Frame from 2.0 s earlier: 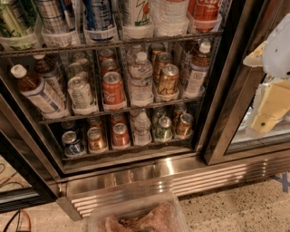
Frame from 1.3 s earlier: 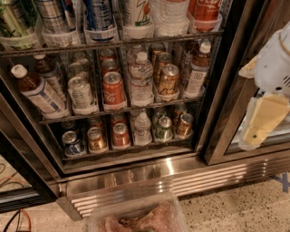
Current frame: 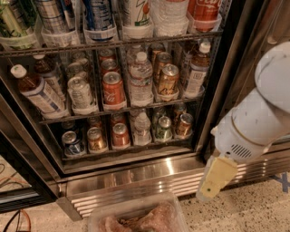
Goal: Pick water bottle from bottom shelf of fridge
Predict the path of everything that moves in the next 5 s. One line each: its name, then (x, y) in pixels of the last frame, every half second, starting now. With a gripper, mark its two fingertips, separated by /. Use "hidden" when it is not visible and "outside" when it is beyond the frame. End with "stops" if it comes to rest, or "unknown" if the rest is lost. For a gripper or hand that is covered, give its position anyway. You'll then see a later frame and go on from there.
robot gripper with yellow fingers: (203, 198)/(212, 132) (189, 210)/(203, 173) (183, 213)/(198, 189) (177, 212)/(196, 189) (160, 211)/(188, 190) (150, 197)/(182, 180) (147, 190)/(181, 174) (144, 180)/(178, 164) (139, 164)/(173, 150) (135, 163)/(168, 149) (132, 158)/(163, 146)

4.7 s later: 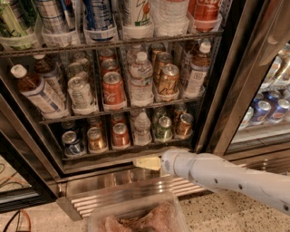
robot gripper with yellow fingers: (134, 162)/(167, 149) (131, 157)/(162, 145) (128, 151)/(157, 140) (126, 146)/(154, 136) (128, 143)/(155, 133) (128, 140)/(154, 130) (128, 136)/(153, 127) (129, 132)/(154, 124) (132, 129)/(156, 121) (132, 128)/(155, 120) (134, 126)/(151, 120)

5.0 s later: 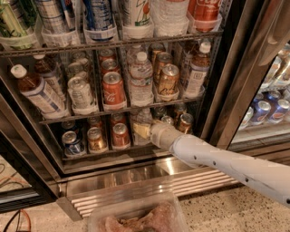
clear water bottle: (144, 126) (146, 127) (147, 128) (147, 129) (147, 129) (147, 129) (148, 128) (150, 130) (153, 137) (156, 147) (158, 157)
clear water bottle: (138, 118) (138, 118) (138, 119) (139, 120) (139, 120) (139, 120) (138, 120) (138, 123) (139, 129) (140, 136) (141, 139)
robot gripper with yellow fingers: (134, 126)/(151, 120) (136, 127)/(154, 122) (138, 128)/(155, 123) (139, 128)/(155, 124) (139, 128)/(155, 124) (139, 128)/(155, 123) (139, 127)/(155, 123) (140, 129)/(155, 124) (145, 136)/(159, 132) (149, 144)/(162, 140) (151, 154)/(164, 150)

